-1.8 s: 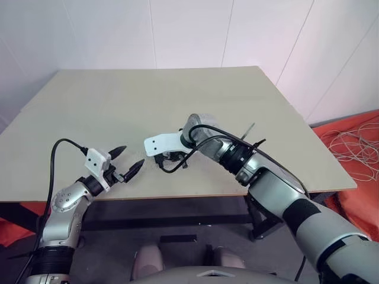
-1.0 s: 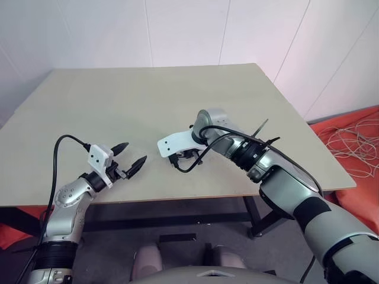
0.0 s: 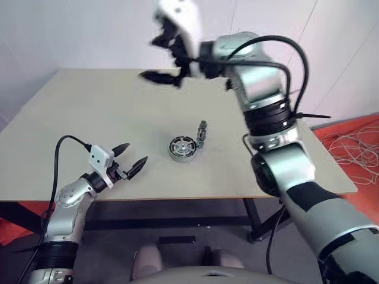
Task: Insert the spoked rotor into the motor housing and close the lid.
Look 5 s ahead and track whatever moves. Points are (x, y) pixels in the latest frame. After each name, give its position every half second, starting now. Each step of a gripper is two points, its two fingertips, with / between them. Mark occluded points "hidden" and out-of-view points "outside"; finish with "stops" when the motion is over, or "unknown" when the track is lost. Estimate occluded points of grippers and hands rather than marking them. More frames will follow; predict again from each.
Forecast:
right gripper: (139, 75)/(150, 43) (217, 119)/(225, 110) (214, 134)/(216, 132) (193, 133)/(195, 131) (184, 137)/(186, 134) (182, 140)/(184, 138) (180, 144)/(182, 142) (178, 144)/(182, 138) (175, 148)/(182, 137) (172, 152)/(182, 135) (172, 150)/(180, 135)

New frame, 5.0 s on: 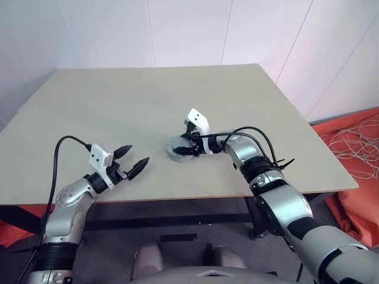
left gripper: (132, 145)/(149, 157) (133, 145)/(150, 157) (134, 145)/(151, 157) (134, 145)/(151, 157) (135, 145)/(152, 157) (136, 145)/(153, 157) (137, 144)/(154, 156) (148, 142)/(159, 150) (161, 140)/(166, 144) (170, 139)/(171, 141) (172, 139)/(173, 140)

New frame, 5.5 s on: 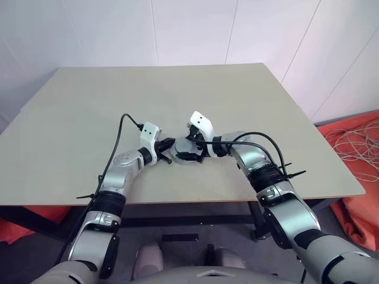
silver motor housing with hinged lid: (184, 150) (185, 150) (187, 150) (187, 150) (186, 149) (186, 148) (185, 146) (185, 142) (178, 128) (170, 131) (171, 131)
left gripper: (174, 138)/(175, 140) (175, 138)/(176, 140) (176, 138)/(178, 140) (177, 138)/(178, 141) (177, 138)/(178, 141) (176, 138)/(176, 140) (166, 131)/(167, 133) (150, 125)/(150, 129) (158, 126)/(158, 138) (159, 121)/(159, 137) (159, 122)/(159, 136)
right gripper: (175, 155)/(185, 137) (187, 141)/(195, 131) (210, 138)/(204, 124) (200, 156)/(194, 138) (197, 158)/(192, 142) (198, 154)/(195, 147) (197, 153)/(195, 146) (197, 148)/(195, 141) (191, 137)/(189, 129) (185, 139)/(183, 132) (185, 138)/(184, 131)

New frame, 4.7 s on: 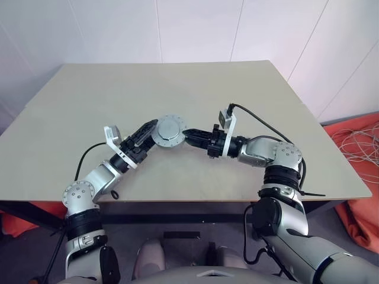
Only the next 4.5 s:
silver motor housing with hinged lid: (169, 131) (172, 131) (173, 131) (174, 131) (168, 131) (139, 131) (109, 131) (98, 133) (100, 135) (101, 135)
left gripper: (158, 120)/(158, 137) (159, 124)/(159, 135) (160, 127)/(159, 133) (161, 127)/(161, 134) (155, 127)/(155, 134) (127, 128)/(128, 134) (99, 130)/(101, 134) (86, 129)/(91, 139) (92, 129)/(112, 134) (110, 128)/(136, 130)
right gripper: (184, 139)/(182, 132) (186, 138)/(185, 130) (188, 137)/(186, 129) (190, 139)/(186, 127) (196, 143)/(191, 128) (197, 145)/(191, 130) (198, 146)/(191, 133) (199, 147)/(191, 134) (197, 147)/(194, 141) (200, 150)/(198, 148)

